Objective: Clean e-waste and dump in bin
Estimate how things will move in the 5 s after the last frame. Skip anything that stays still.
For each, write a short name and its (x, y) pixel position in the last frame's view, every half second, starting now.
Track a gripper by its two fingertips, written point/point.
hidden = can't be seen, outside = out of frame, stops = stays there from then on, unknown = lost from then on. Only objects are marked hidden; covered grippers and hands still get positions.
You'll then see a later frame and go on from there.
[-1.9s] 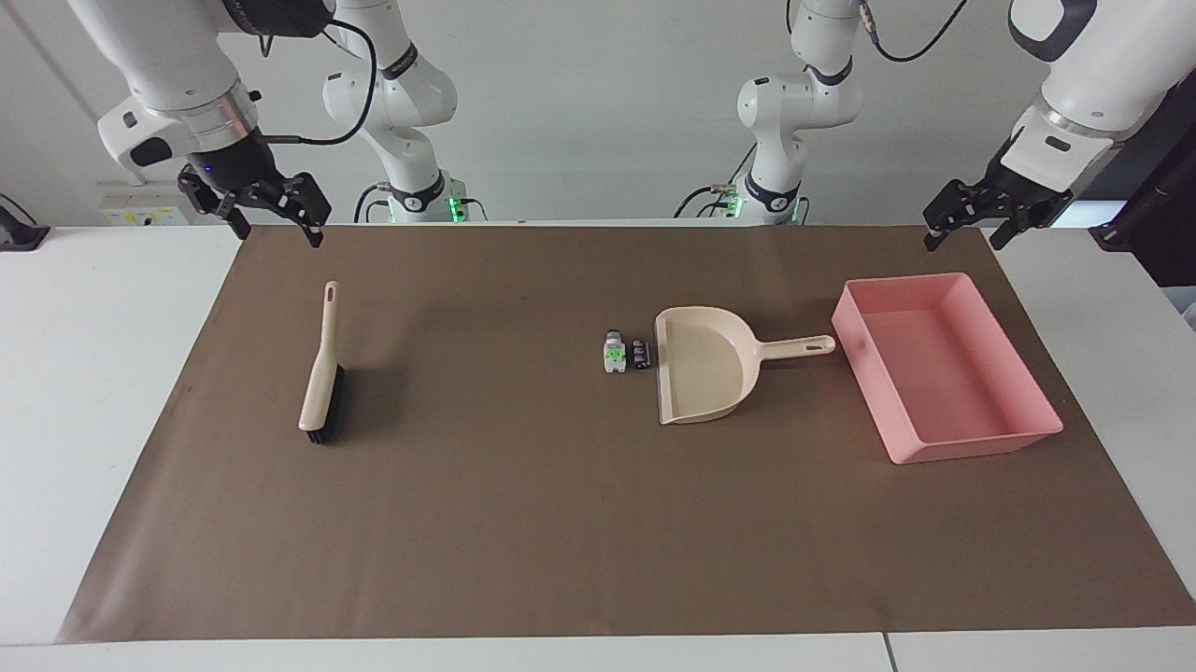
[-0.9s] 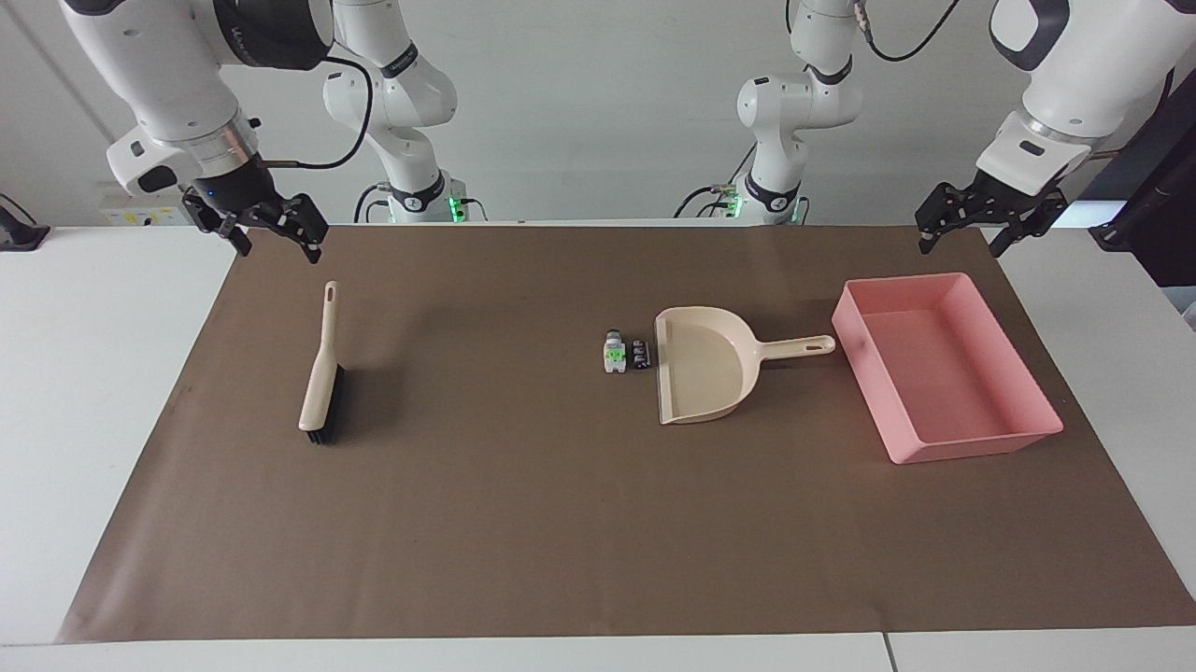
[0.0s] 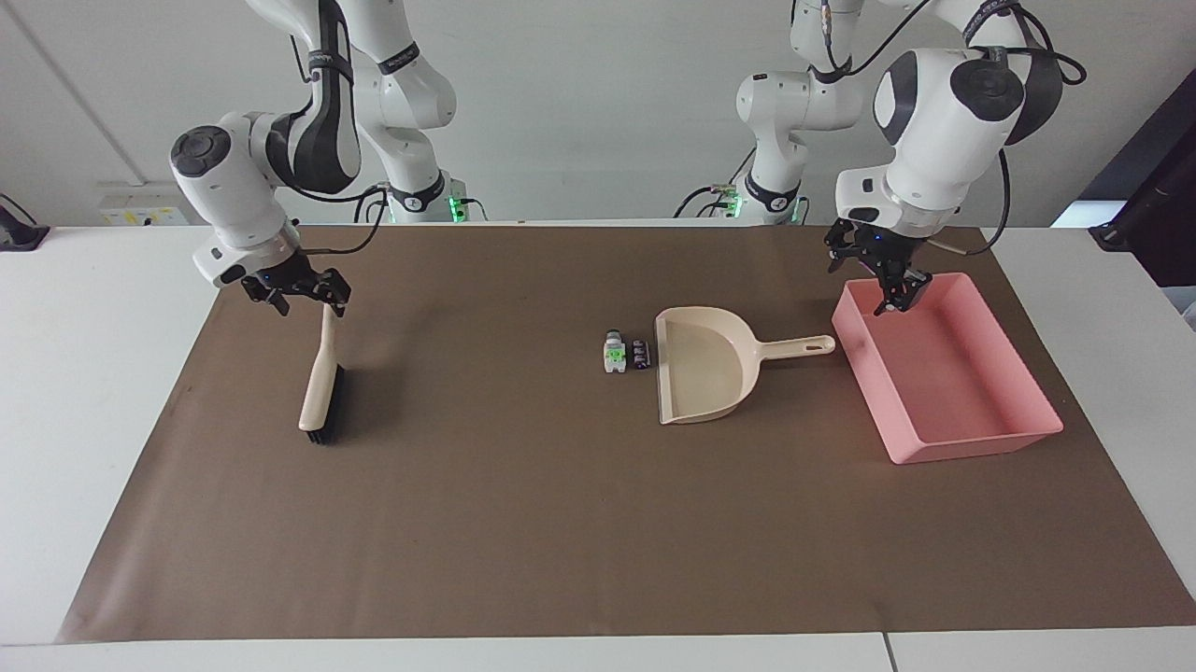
beige hand brush: (323, 371) (323, 371) (323, 371) (320, 371) (342, 371) (427, 356) (511, 330) (555, 320) (605, 322) (657, 320) (665, 313)
green and white electrical switch: (615, 351) (615, 351) (615, 351) (615, 351) (615, 351) (615, 351) (615, 351) (615, 351) (633, 348) (674, 342) (688, 342)
small black electronic component: (639, 355) (639, 355) (639, 355) (639, 355) (639, 355) (639, 355) (639, 355) (639, 355) (652, 352) (700, 347) (725, 346)
robot's left gripper: (837, 272)/(880, 310) (804, 302)/(828, 343) (777, 325)/(797, 363) (765, 327)/(781, 363) (760, 336)/(774, 367) (762, 348)/(769, 362) (767, 344)/(772, 358) (760, 338)/(764, 352) stops
robot's right gripper: (287, 311)/(339, 312) (300, 320)/(349, 321) (306, 324)/(349, 324) (329, 327)/(342, 327) (336, 324)/(349, 324) (437, 311)/(451, 311) (515, 285)/(528, 286) (554, 278)/(567, 278) (593, 283)/(605, 283) (651, 280)/(664, 278) (655, 277)/(668, 274)

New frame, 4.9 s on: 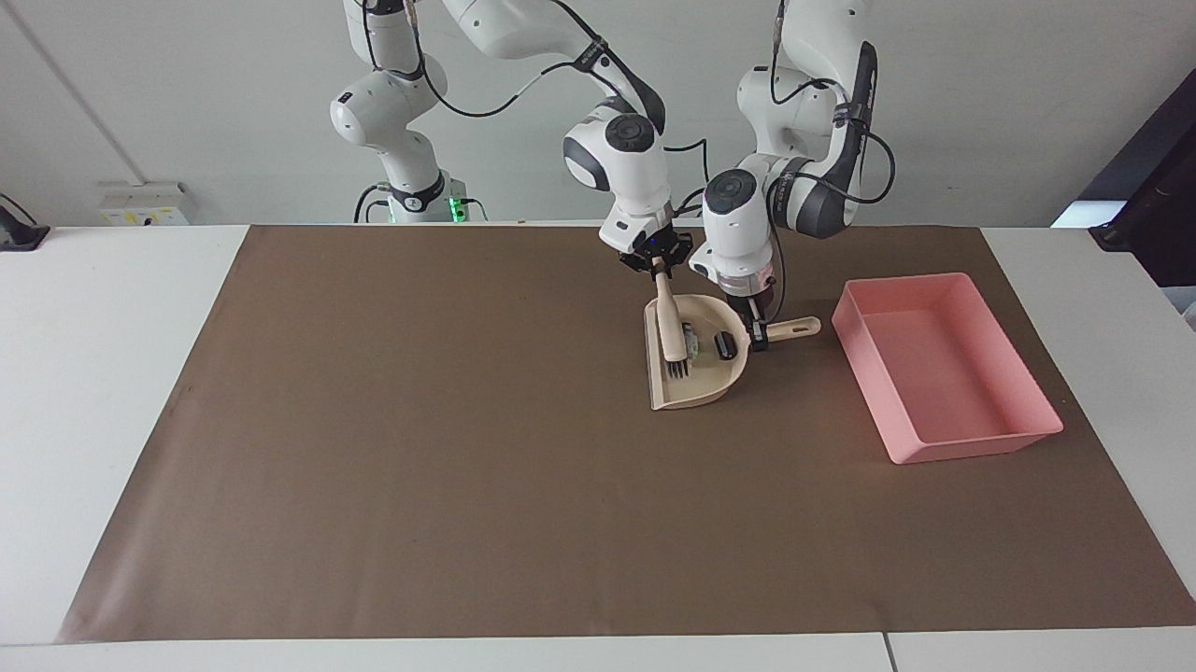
beige hand brush: (669, 317) (641, 295) (495, 306) (349, 332) (324, 368) stops
beige dustpan: (706, 349) (708, 351) (713, 343) (776, 325) (912, 320) (995, 322) (994, 348) (986, 358) (984, 333) (938, 312) (820, 327)
green and white electrical switch: (688, 342) (688, 345) (693, 339) (756, 319) (895, 314) (977, 320) hidden hidden hidden hidden hidden
small black electronic component: (725, 345) (727, 347) (732, 342) (797, 323) (932, 316) (1021, 315) (957, 358) (902, 390) stops
robot's left gripper: (756, 336)/(759, 350) (758, 339)/(762, 353) (761, 337)/(764, 351) (843, 313)/(849, 329) (973, 302)/(985, 317) (1083, 291)/(1095, 307) (1073, 321)/(1083, 338) (1060, 326)/(1069, 343) (1080, 283)/(1092, 301) (1014, 277)/(1024, 294) (876, 308)/(881, 324)
robot's right gripper: (656, 278)/(669, 276) (630, 255)/(643, 253) (494, 253)/(509, 252) (346, 281)/(361, 280) (327, 322)/(342, 322) (324, 326)/(338, 326) (326, 330)/(340, 329) (328, 330)/(342, 330) (319, 331)/(351, 329) (328, 330)/(382, 327) (291, 282)/(354, 282)

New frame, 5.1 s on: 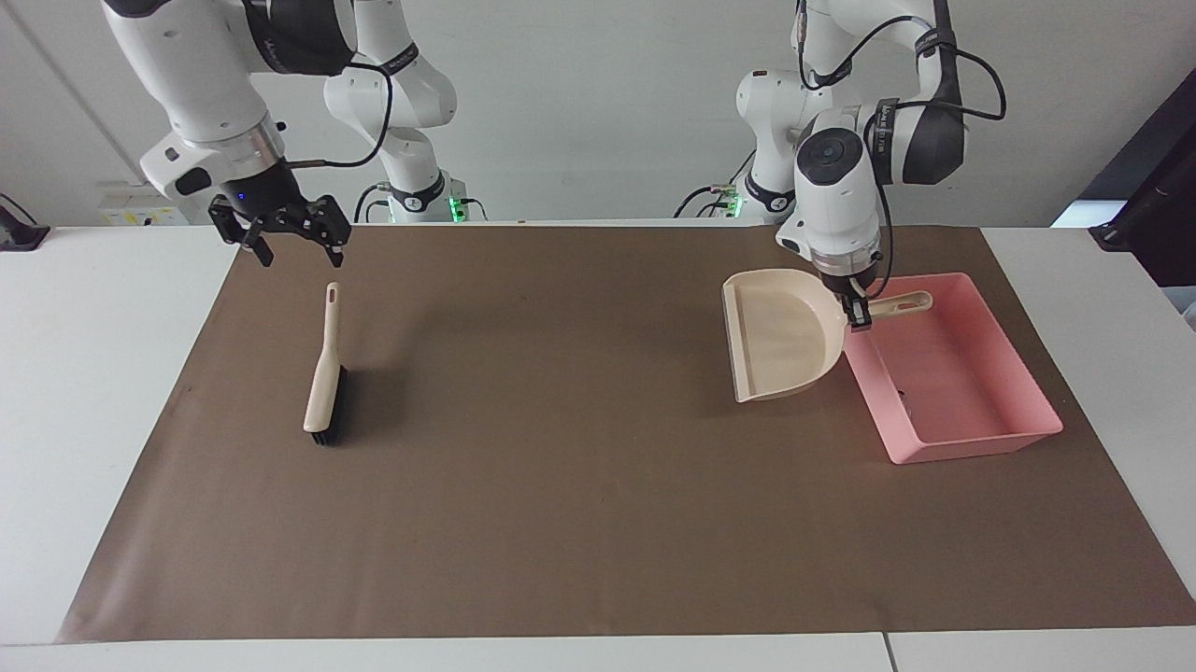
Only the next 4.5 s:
beige dustpan: (794, 330) (744, 351) (727, 359) stops
robot's left gripper: (854, 313)/(859, 329) (799, 339)/(802, 354) (780, 350)/(782, 364) (777, 347)/(781, 370) (794, 302)/(827, 334) (811, 303)/(864, 310) (887, 282)/(945, 281) (931, 236)/(991, 234) (949, 225)/(1011, 221) (945, 225)/(1008, 221)
robot's right gripper: (273, 264)/(338, 265) (213, 230)/(284, 236) (216, 234)/(285, 242) (221, 235)/(287, 246) (223, 235)/(288, 245) stops

